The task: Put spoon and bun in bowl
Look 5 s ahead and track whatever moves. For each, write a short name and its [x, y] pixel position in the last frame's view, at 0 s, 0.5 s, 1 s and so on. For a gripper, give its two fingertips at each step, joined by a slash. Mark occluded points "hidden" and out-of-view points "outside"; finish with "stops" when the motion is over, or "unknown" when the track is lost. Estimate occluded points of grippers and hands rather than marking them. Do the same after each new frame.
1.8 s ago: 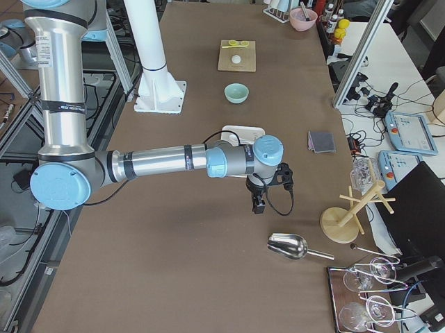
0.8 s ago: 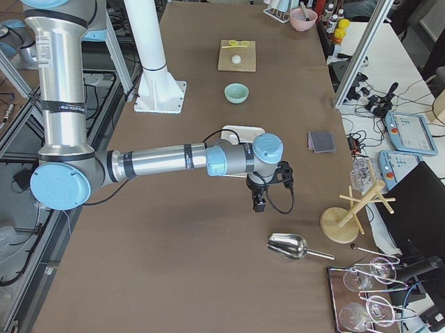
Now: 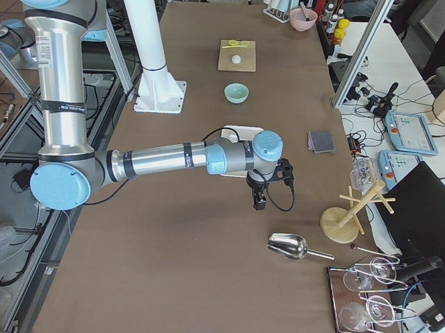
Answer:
left gripper: [260, 210]/[259, 206] [261, 212]/[261, 208] [263, 210]/[263, 206] [267, 199]/[266, 194] [271, 187]/[270, 183] [268, 174]/[267, 170] [257, 159]/[257, 155] [250, 151]/[250, 147] [246, 147]/[247, 145] [248, 135]/[248, 133] [249, 123]/[249, 121]
right gripper: outside outside [251, 8]/[251, 6] [254, 13]/[254, 11] [257, 18]/[257, 16] [259, 28]/[258, 26] [259, 44]/[258, 41] [258, 51]/[258, 48] [258, 52]/[257, 49] [255, 53]/[254, 50] [250, 55]/[250, 52]

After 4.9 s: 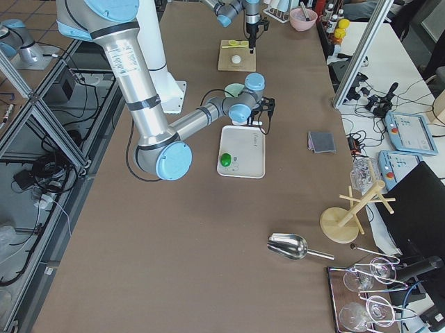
white spoon: [247, 123] [245, 113] [244, 102] [243, 94] hidden hidden hidden hidden [241, 94] stops
small white bun: [236, 59] hidden hidden hidden hidden [236, 78] [235, 83] [233, 90] [232, 95] stops
left gripper: [250, 126]/[250, 123] [247, 115]/[247, 113] [244, 104]/[244, 102] [242, 96]/[242, 94] [247, 103]/[247, 100] [249, 124]/[249, 121] [251, 145]/[251, 141] [254, 163]/[254, 159] [256, 184]/[256, 180] [259, 215]/[259, 210] [259, 217]/[259, 213]
right gripper: [252, 54]/[251, 51] [246, 57]/[246, 53] [241, 59]/[241, 55] [237, 61]/[237, 57] [240, 59]/[240, 56] [239, 71]/[239, 67] [242, 62]/[242, 58] [249, 43]/[249, 39] [254, 27]/[254, 24] outside outside

